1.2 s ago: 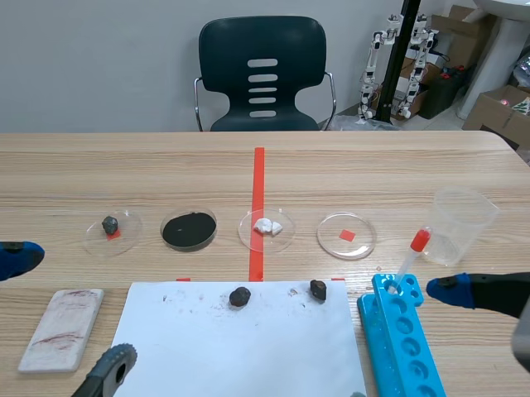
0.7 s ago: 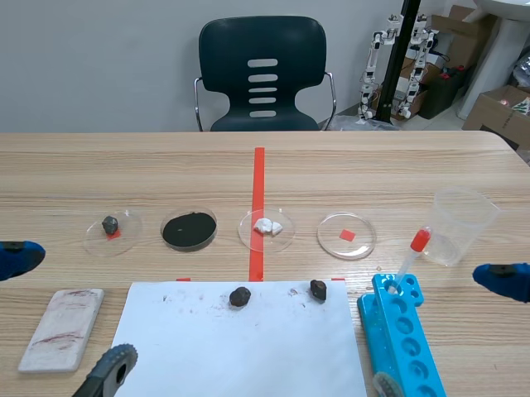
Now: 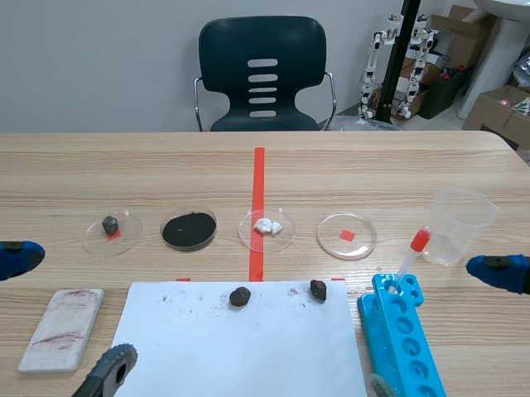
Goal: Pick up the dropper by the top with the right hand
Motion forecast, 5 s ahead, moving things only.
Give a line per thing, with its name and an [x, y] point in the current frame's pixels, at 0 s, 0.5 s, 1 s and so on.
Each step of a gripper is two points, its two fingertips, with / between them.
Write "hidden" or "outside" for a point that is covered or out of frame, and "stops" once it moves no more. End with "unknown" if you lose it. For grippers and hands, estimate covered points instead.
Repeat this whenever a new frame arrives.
robot's right gripper: [385, 385]/[477, 275] [402, 343]/[497, 255] [445, 342]/outside [430, 281]/[512, 226] [400, 275]/[472, 226] [386, 263]/[456, 215] [390, 258]/[452, 214] [397, 253]/[445, 219] [403, 249]/[439, 224] [404, 250]/[438, 226] [409, 249]/[434, 232]

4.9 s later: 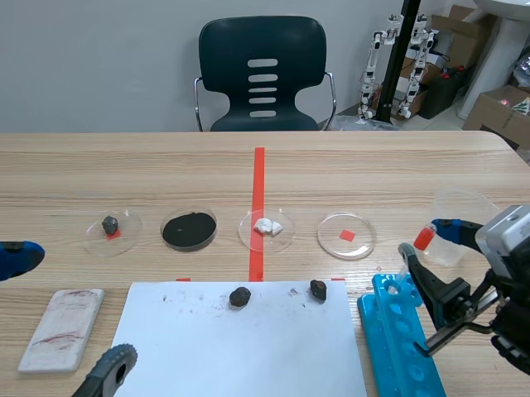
clear dropper with red bulb: [412, 258] [416, 255] [414, 254] [414, 257] [429, 237] [469, 207] [495, 198] [495, 196] stops
robot's right gripper: [407, 250]/[436, 230] [415, 245]/[425, 238] [419, 242]/[421, 240] [419, 243]/[421, 241] [432, 221]/[435, 219] [487, 176]/[491, 174] [514, 163]/[518, 162] stops

